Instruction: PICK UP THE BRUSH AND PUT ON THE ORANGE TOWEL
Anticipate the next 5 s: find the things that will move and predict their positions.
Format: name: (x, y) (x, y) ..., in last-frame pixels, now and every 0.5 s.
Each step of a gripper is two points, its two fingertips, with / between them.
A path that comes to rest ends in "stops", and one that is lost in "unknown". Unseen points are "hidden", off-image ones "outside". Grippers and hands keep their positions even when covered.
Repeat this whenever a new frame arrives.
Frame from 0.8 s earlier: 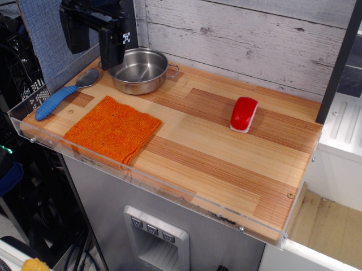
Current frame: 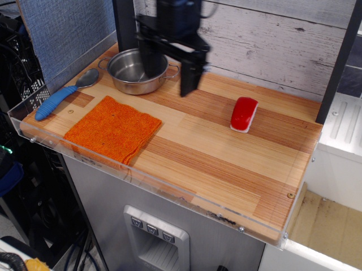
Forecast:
red and white toy sushi: (244, 115) (244, 115) (244, 115) (245, 115) (250, 102) (196, 62) (103, 85) (102, 101) (102, 118) (102, 125) (103, 126)
black robot gripper: (152, 76)/(187, 94) (188, 96)/(226, 110) (214, 110)/(252, 122) (228, 117)/(259, 128) (238, 105)/(262, 115) (189, 65)/(212, 76) (95, 89)/(119, 100) (91, 102)/(117, 115) (87, 115)/(115, 129) (86, 111)/(115, 126) (87, 96)/(118, 112)

